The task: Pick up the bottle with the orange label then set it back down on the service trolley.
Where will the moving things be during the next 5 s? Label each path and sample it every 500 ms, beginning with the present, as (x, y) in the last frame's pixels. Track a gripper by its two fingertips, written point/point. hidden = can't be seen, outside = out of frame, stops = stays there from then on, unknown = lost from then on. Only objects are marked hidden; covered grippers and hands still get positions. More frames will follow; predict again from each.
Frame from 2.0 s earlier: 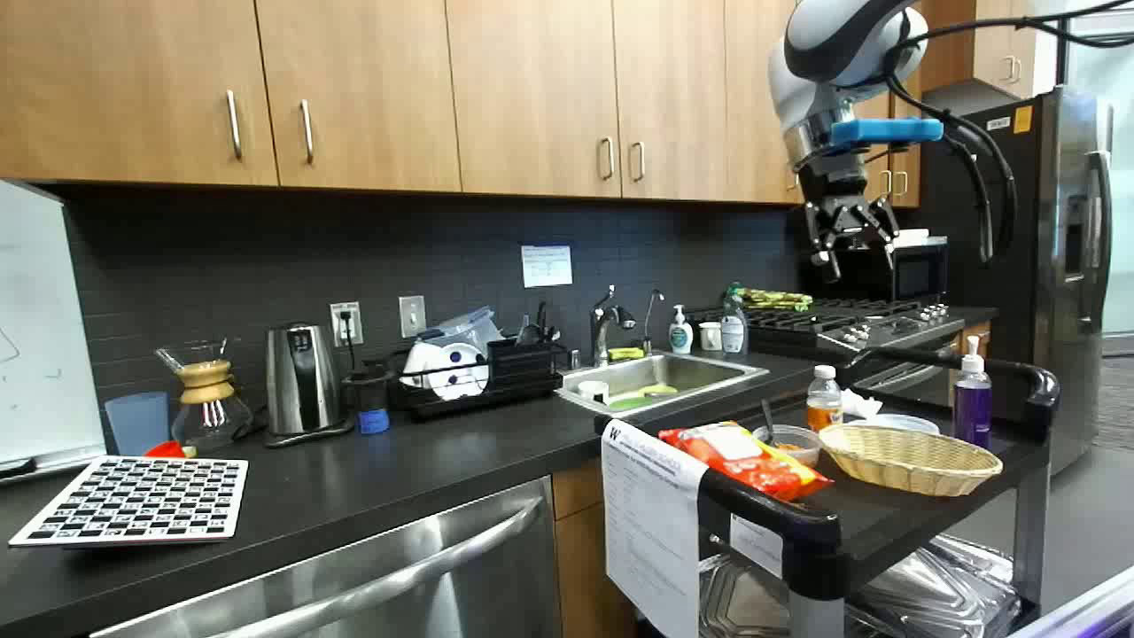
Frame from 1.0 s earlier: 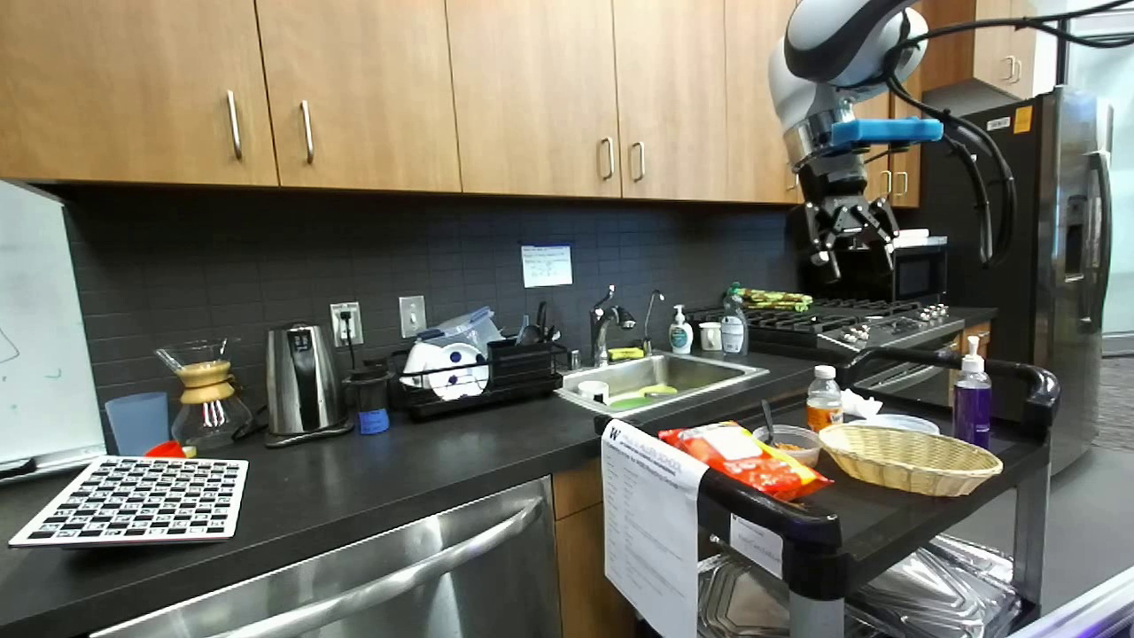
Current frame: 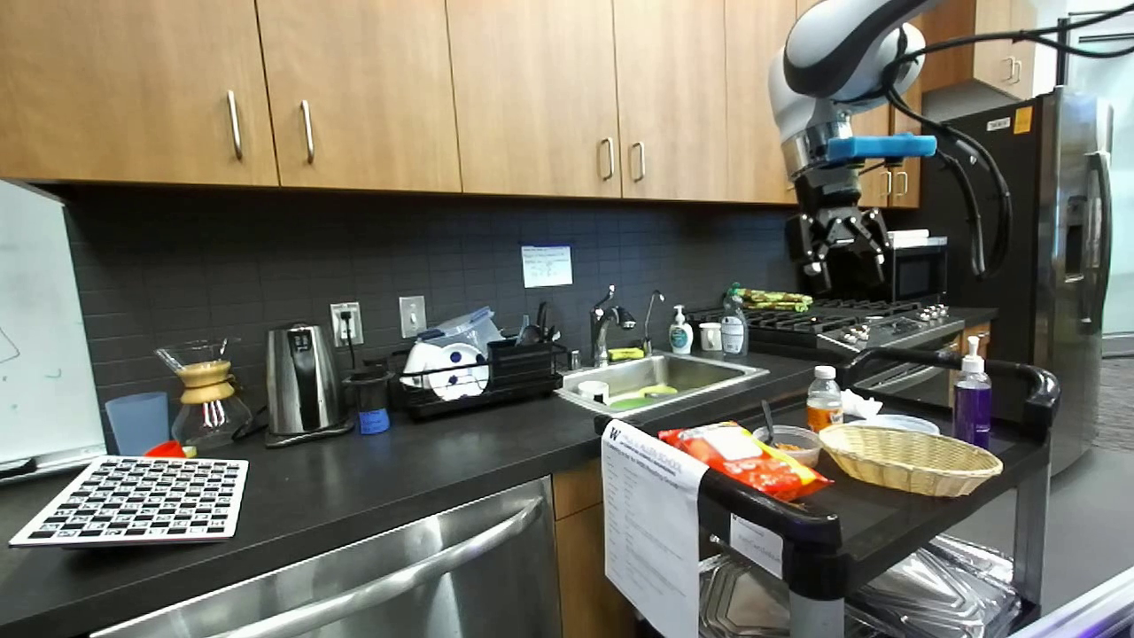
gripper: (871, 288)/(823, 295) (857, 306)/(816, 314) (861, 321)/(825, 328) (854, 344)/(819, 351) (853, 357)/(819, 365) (849, 364)/(817, 372) (841, 371)/(811, 378) (829, 381)/(814, 385) (828, 377)/(809, 382) (813, 350)/(782, 359) (806, 321)/(777, 332)

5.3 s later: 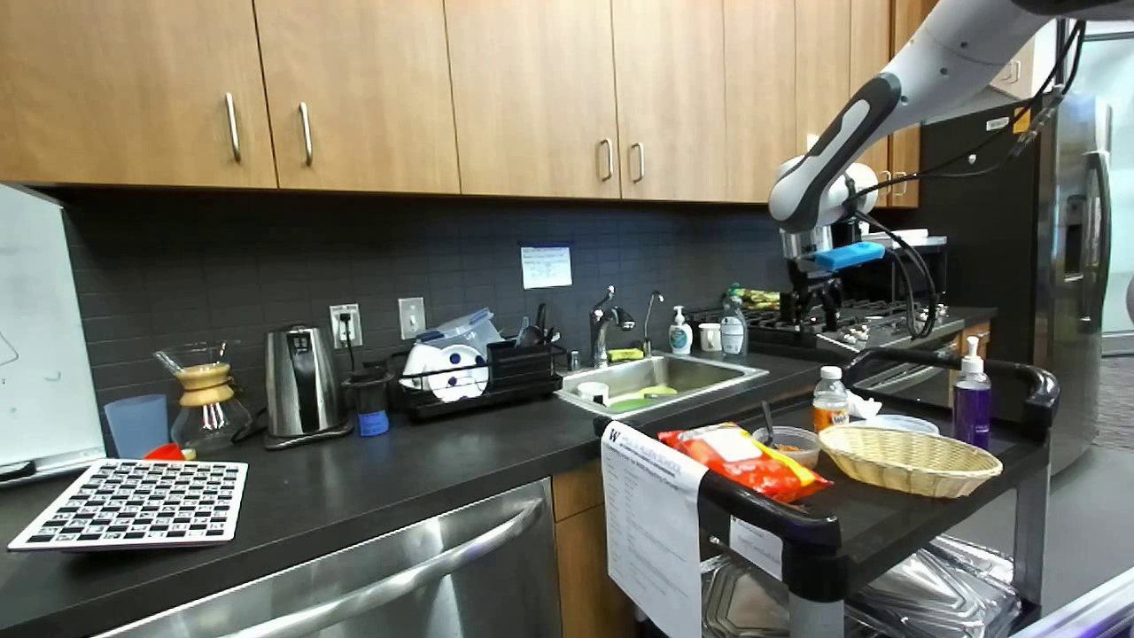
clear bottle with orange label: (829, 404) (829, 404) (829, 404) (829, 404) (828, 403) (827, 401) (825, 394) (824, 382) (826, 369) (846, 357) (873, 347)
gripper: (830, 333)/(801, 343) (847, 358)/(816, 367) (853, 373)/(822, 380) (850, 374)/(819, 382) (840, 383)/(825, 387) (835, 377)/(822, 381) (835, 372)/(822, 376) (832, 355)/(819, 359) (832, 341)/(820, 344) (848, 327)/(836, 330) (872, 317)/(860, 320)

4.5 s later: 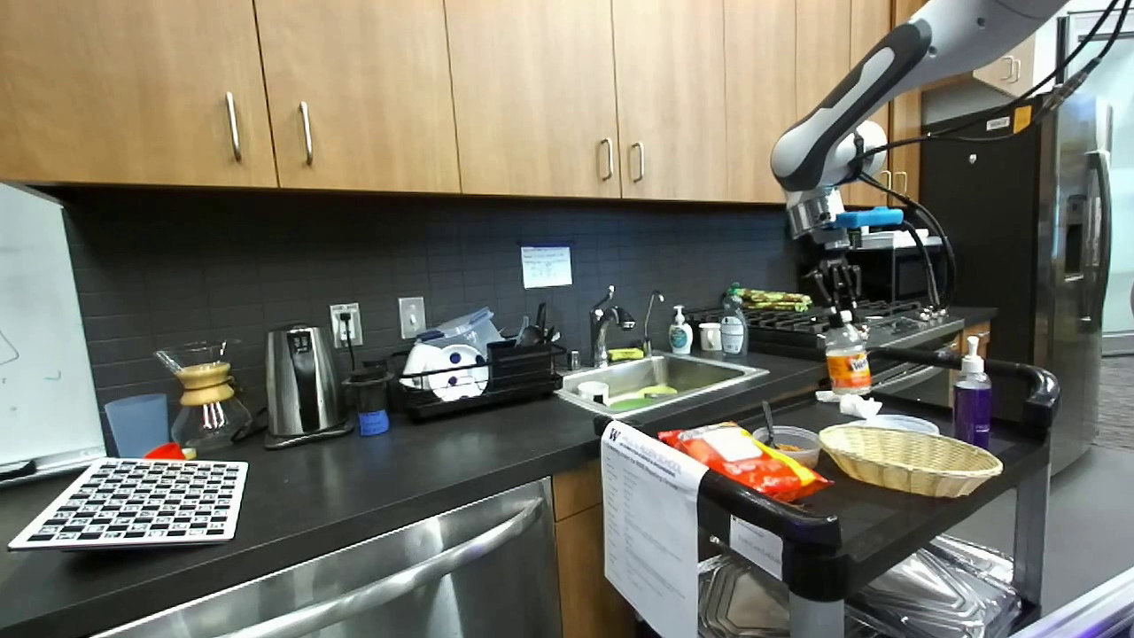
clear bottle with orange label: (847, 356) (875, 346) (902, 332) (907, 321) stops
gripper: (849, 326)/(837, 330) (874, 316)/(861, 319) (900, 298)/(888, 301) (903, 287)/(891, 290) stops

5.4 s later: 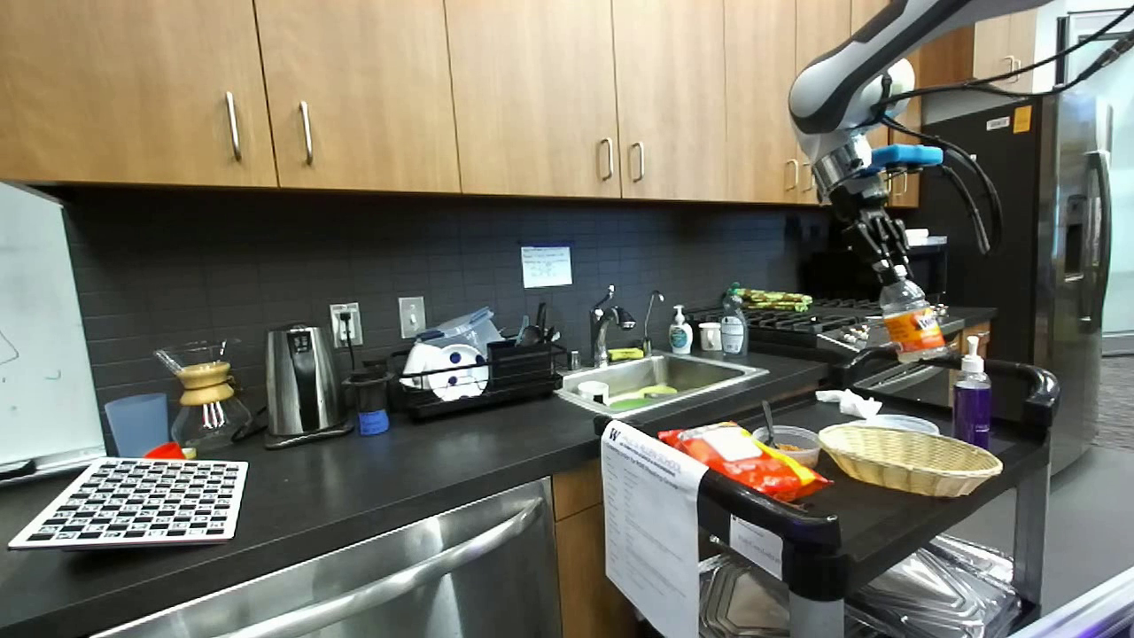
clear bottle with orange label: (909, 317) (850, 308) (807, 345) (821, 402) (841, 405) (836, 408) (835, 408) (835, 408) (834, 407) (826, 405) (819, 403)
gripper: (904, 284)/(893, 286) (854, 278)/(844, 281) (797, 183)/(784, 194) (834, 113)/(807, 127) (843, 219)/(815, 232) (827, 295)/(796, 304) (824, 321)/(789, 327) (832, 349)/(794, 351) (844, 374)/(803, 373) (855, 390)/(812, 388) (839, 405)/(803, 402)

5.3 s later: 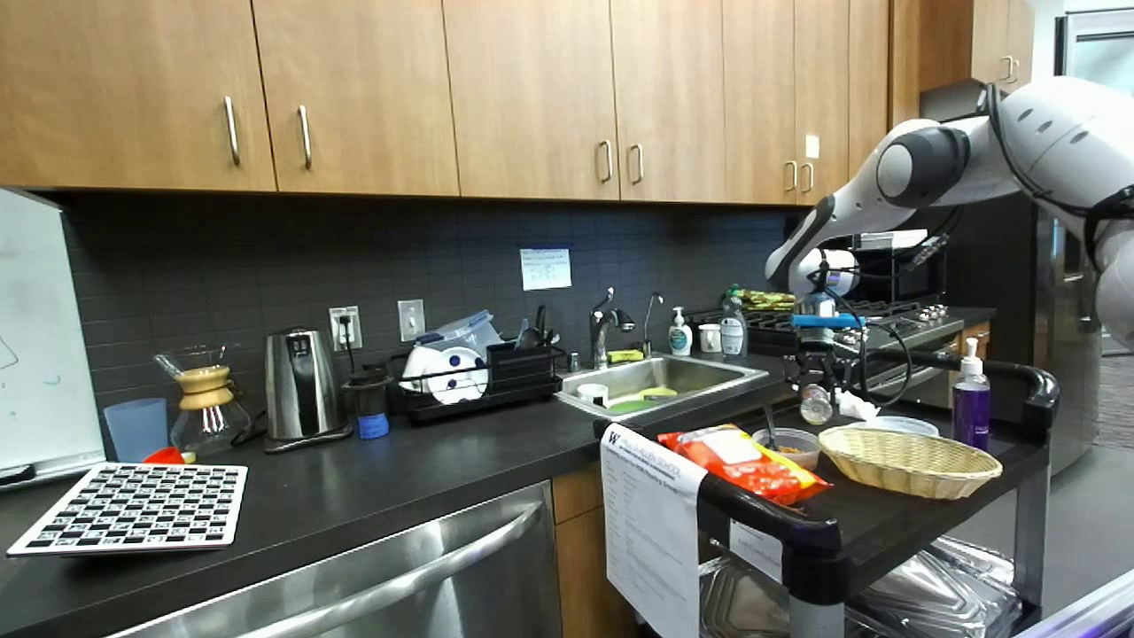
clear bottle with orange label: (815, 402) (803, 402) (798, 404) (804, 406) (820, 408) (834, 408) (839, 408) (838, 408) (838, 408) (836, 407) (824, 401)
gripper: (832, 404)/(802, 402) (818, 403)/(790, 403) (809, 401)/(782, 405) (814, 399)/(788, 405) (804, 402)/(777, 407) (817, 383)/(774, 387) (853, 372)/(808, 372) (858, 372)/(814, 371) (855, 393)/(812, 391) (865, 404)/(823, 402) (840, 400)/(812, 398)

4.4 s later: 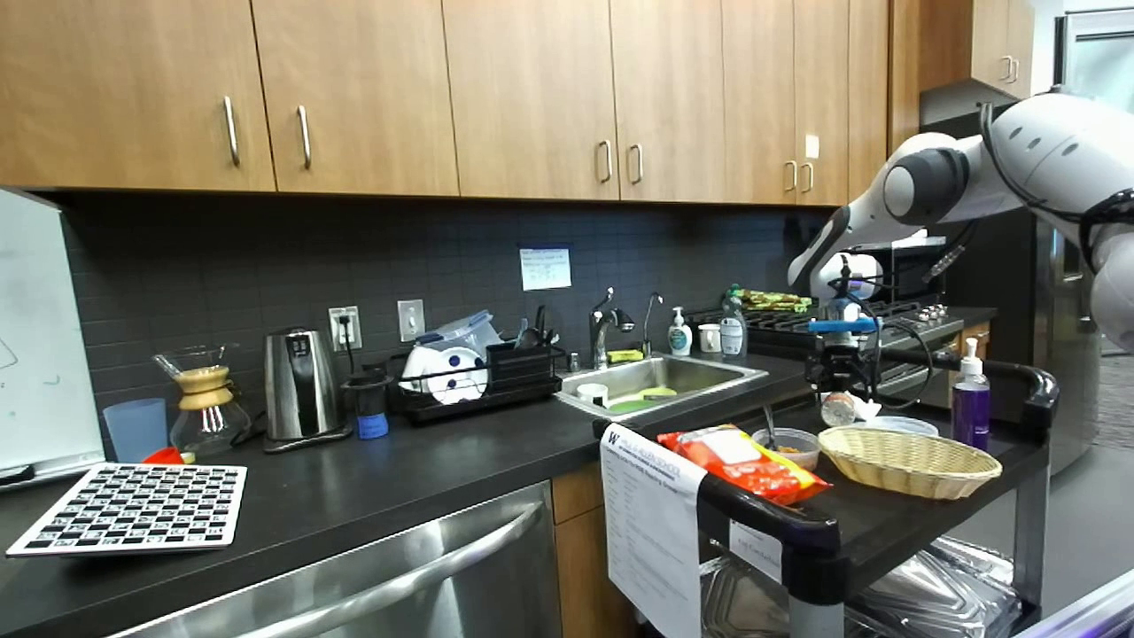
clear bottle with orange label: (838, 408) (827, 402) (815, 397) (815, 392) (819, 384) (804, 387) (799, 394) (816, 385) (832, 369) stops
gripper: (866, 402)/(822, 400) (844, 402)/(816, 400) (832, 393)/(804, 392) (829, 384)/(803, 386) (840, 368)/(815, 375) (822, 371)/(799, 376) (817, 381)/(799, 384) (834, 372)/(818, 374) (846, 346)/(832, 349) (848, 350)/(837, 353) (849, 354)/(839, 356)

